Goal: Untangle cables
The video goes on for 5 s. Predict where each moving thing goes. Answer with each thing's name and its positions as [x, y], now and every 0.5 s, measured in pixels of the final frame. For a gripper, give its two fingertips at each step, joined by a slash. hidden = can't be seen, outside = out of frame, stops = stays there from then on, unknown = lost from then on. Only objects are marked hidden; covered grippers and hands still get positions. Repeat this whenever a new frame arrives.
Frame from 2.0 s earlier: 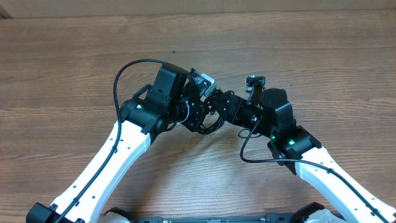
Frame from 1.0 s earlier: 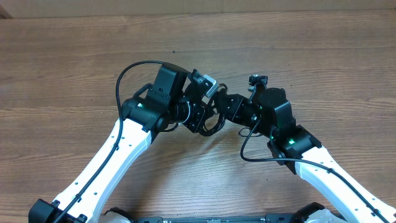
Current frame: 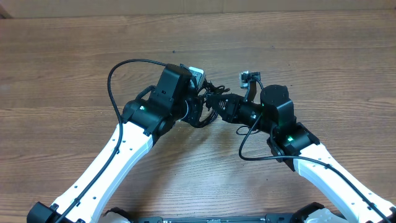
black cable bundle: [207, 105] [206, 103] [197, 95] [194, 91] [193, 88] [196, 94] [200, 99] [205, 102] [208, 103] [208, 102] [206, 99]
robot's left gripper: [196, 102]/[197, 102] [194, 101]/[194, 102] [180, 96]/[181, 96] [175, 91]/[176, 91] [183, 93]/[183, 93] [184, 99]/[184, 99] [190, 96]/[190, 96] [195, 96]/[195, 96] [200, 99]/[200, 99] [201, 100]/[201, 100] [193, 96]/[194, 96]
robot's right gripper: [209, 100]/[209, 100] [204, 101]/[204, 101] [201, 105]/[201, 105] [199, 125]/[199, 124] [199, 126]/[202, 119] [202, 107]/[213, 108] [203, 98]/[211, 112] [208, 96]/[211, 108] [214, 95]/[215, 102] [213, 98]/[213, 98] [208, 97]/[208, 97]

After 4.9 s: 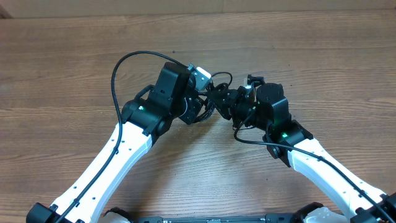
black cable bundle: [207, 99] [203, 96] [200, 96] [200, 96] [199, 96] [199, 95] [200, 94] [199, 100] [202, 110] [202, 116] [202, 119]
robot's left gripper: [194, 96]/[194, 97] [191, 96]/[191, 96] [186, 94]/[186, 94] [184, 92]/[184, 92] [184, 92]/[185, 92] [182, 89]/[183, 89] [182, 89]/[182, 89] [187, 97]/[187, 97] [195, 103]/[195, 103] [192, 109]/[192, 109] [192, 111]/[192, 111]
robot's right gripper: [208, 97]/[208, 97] [205, 100]/[205, 100] [201, 107]/[201, 107] [199, 118]/[199, 118] [199, 125]/[199, 125] [199, 131]/[200, 129] [199, 131]/[199, 129] [195, 122]/[195, 120] [194, 119]/[194, 117] [197, 111]/[197, 109] [207, 100]/[207, 100]

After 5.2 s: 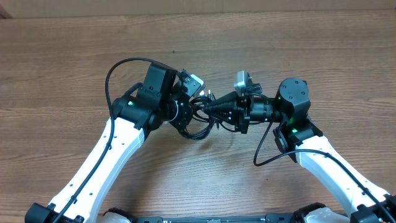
black cable bundle: [202, 117] [202, 115] [205, 103] [210, 105] [213, 111] [215, 112] [214, 111] [211, 109] [208, 107] stops
robot's left gripper: [193, 109]/[193, 109] [193, 108]/[194, 108] [198, 95]/[198, 95] [206, 101]/[206, 101] [210, 111]/[211, 111] [211, 112]/[211, 112] [206, 103]/[206, 103] [206, 103]/[206, 103] [199, 103]/[199, 103] stops
robot's right gripper: [206, 109]/[206, 108] [208, 123]/[209, 111] [211, 119]/[214, 115] [209, 113]/[214, 111] [212, 106]/[217, 105] [214, 106]/[214, 106] [210, 100]/[210, 100] [210, 101]/[210, 101] [210, 111]/[210, 111] [208, 111]/[208, 111] [210, 124]/[209, 120]

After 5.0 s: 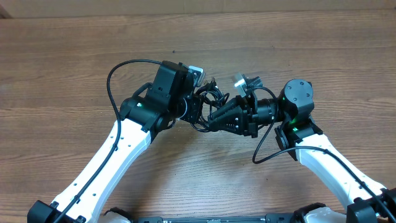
robot's left gripper: [199, 102]/[199, 102] [197, 102]/[197, 102] [191, 100]/[191, 100] [188, 98]/[188, 98] [188, 96]/[188, 96] [194, 106]/[194, 106] [200, 104]/[200, 104] [203, 102]/[203, 102] [203, 103]/[203, 103] [201, 107]/[201, 107] [198, 106]/[198, 106]
robot's right gripper: [210, 124]/[209, 120] [211, 130]/[210, 128] [210, 127]/[210, 127] [214, 124]/[214, 124] [210, 123]/[223, 122] [223, 115]/[241, 118] [226, 114]/[245, 118] [223, 107]/[241, 114] [222, 102]/[239, 109] [220, 96]/[236, 102] [212, 100]/[224, 102]

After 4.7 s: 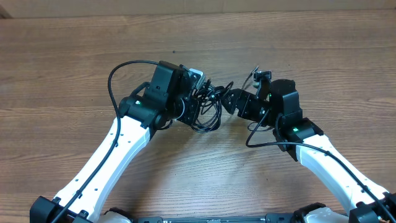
black cable bundle: [209, 105] [205, 108] [204, 99] [202, 99] [203, 100] [208, 102] [212, 104] [213, 104] [213, 103] stops
robot's left gripper: [199, 106]/[199, 106] [197, 105]/[197, 105] [191, 97]/[192, 98] [184, 96]/[184, 96] [190, 98]/[190, 98] [199, 98]/[199, 98] [206, 102]/[207, 102] [208, 103]/[208, 103] [205, 102]/[205, 102] [201, 98]/[202, 99] [203, 96]/[203, 96]
robot's right gripper: [218, 96]/[232, 100] [212, 104]/[223, 106] [217, 118]/[231, 124] [210, 111]/[220, 116] [208, 98]/[215, 102] [209, 95]/[215, 100] [213, 91]/[220, 98] [217, 94]/[220, 96] [216, 98]/[216, 98] [208, 99]/[208, 99] [209, 97]/[209, 97]

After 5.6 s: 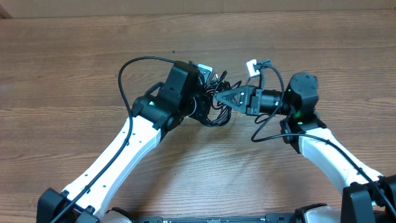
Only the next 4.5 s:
black cable bundle: [217, 102] [216, 99] [214, 97] [212, 95] [208, 94] [200, 92] [192, 92] [194, 96] [200, 104] [197, 115]
robot's left gripper: [206, 99]/[206, 100] [207, 98]/[207, 98] [206, 97]/[206, 97] [197, 95]/[198, 95] [192, 93]/[193, 93] [186, 91]/[187, 91] [179, 91]/[180, 91] [185, 93]/[185, 93] [191, 96]/[191, 96] [188, 108]/[188, 109]
robot's right gripper: [218, 96]/[218, 96] [225, 102]/[225, 102] [226, 110]/[226, 110] [226, 108]/[226, 108] [225, 108]/[225, 108] [224, 109]/[224, 109] [224, 109]/[225, 111] [224, 105]/[226, 108] [224, 104]/[227, 105] [224, 106]/[227, 103]

